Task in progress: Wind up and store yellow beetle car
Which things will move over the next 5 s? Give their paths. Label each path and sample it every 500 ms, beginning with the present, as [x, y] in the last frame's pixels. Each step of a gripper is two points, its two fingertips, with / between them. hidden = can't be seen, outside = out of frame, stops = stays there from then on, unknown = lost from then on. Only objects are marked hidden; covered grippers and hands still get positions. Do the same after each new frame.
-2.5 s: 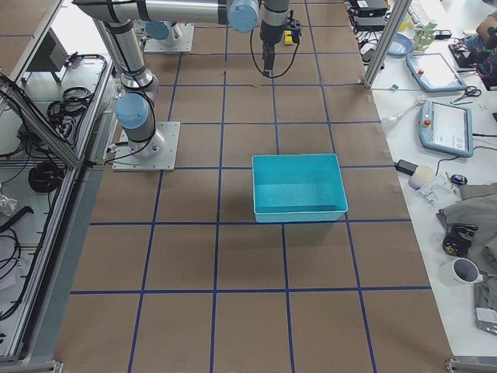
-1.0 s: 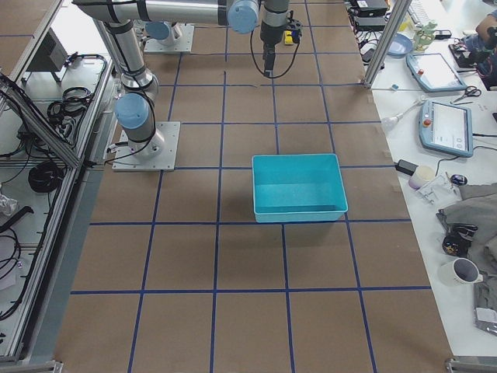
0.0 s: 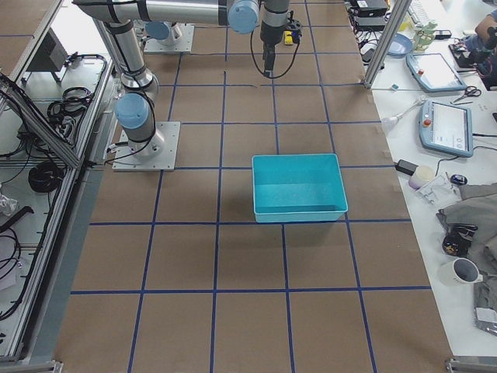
robot's left gripper: outside outside outside outside outside outside [283, 2]/[267, 5] [287, 15]/[271, 16] [296, 23]/[280, 23] [299, 27]/[283, 28] [297, 31]/[282, 31]

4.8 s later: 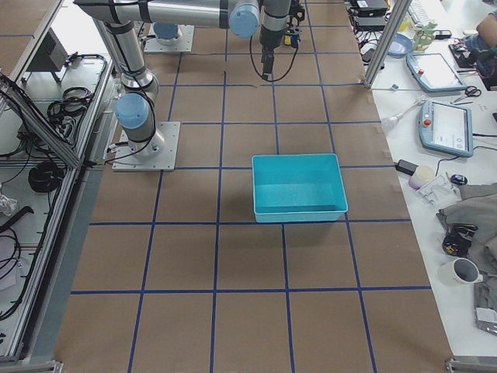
robot's left gripper: [298, 29]/[283, 30] [297, 33]/[283, 33] [296, 35]/[283, 36] [295, 36]/[284, 37] [293, 37]/[285, 38] [293, 36]/[285, 36] [292, 34]/[285, 35] [291, 31]/[284, 31] [289, 26]/[282, 27] [288, 22]/[281, 22] [288, 19]/[279, 20]

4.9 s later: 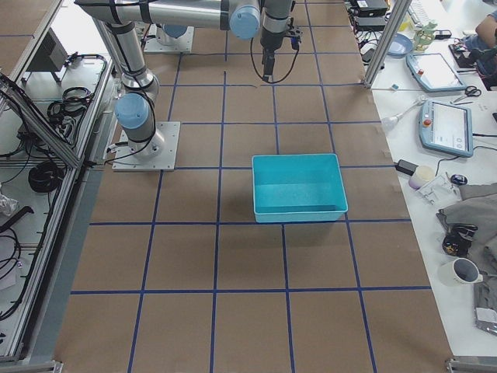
yellow beetle toy car: hidden hidden [287, 85] [287, 112] [287, 134] [287, 153] stops
robot's left gripper: [287, 20]/[280, 21] [292, 16]/[277, 17] [292, 16]/[277, 17] [293, 16]/[278, 17] [302, 15]/[287, 19] [307, 6]/[295, 12] [305, 1]/[297, 9] outside/[297, 6] outside/[296, 5] outside outside
robot's right gripper: [265, 66]/[265, 81] [265, 66]/[265, 81] [265, 67]/[265, 82] [265, 69]/[265, 84] [265, 71]/[266, 85] [271, 79]/[282, 93] [277, 102]/[295, 113] [282, 132]/[302, 139] [282, 143]/[302, 148] [276, 147]/[296, 153] [276, 151]/[292, 156]

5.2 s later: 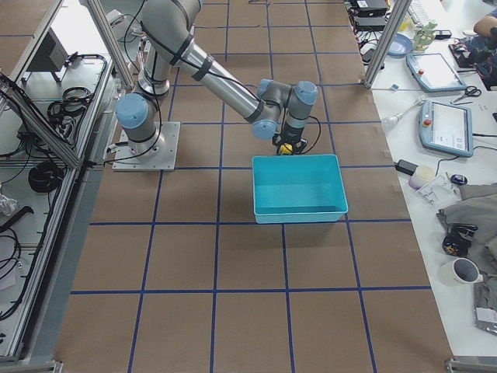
yellow beetle toy car: [287, 152] [292, 141] [296, 142] [301, 150] [297, 174] [293, 196] stops
robot's right gripper: [279, 153]/[289, 156] [286, 143]/[295, 145] [293, 122]/[304, 126] [294, 149]/[306, 152] [293, 184]/[304, 187] [288, 193]/[299, 196] [287, 185]/[307, 191] [282, 143]/[299, 159] [282, 109]/[285, 127] [277, 82]/[277, 98] [272, 65]/[272, 80]

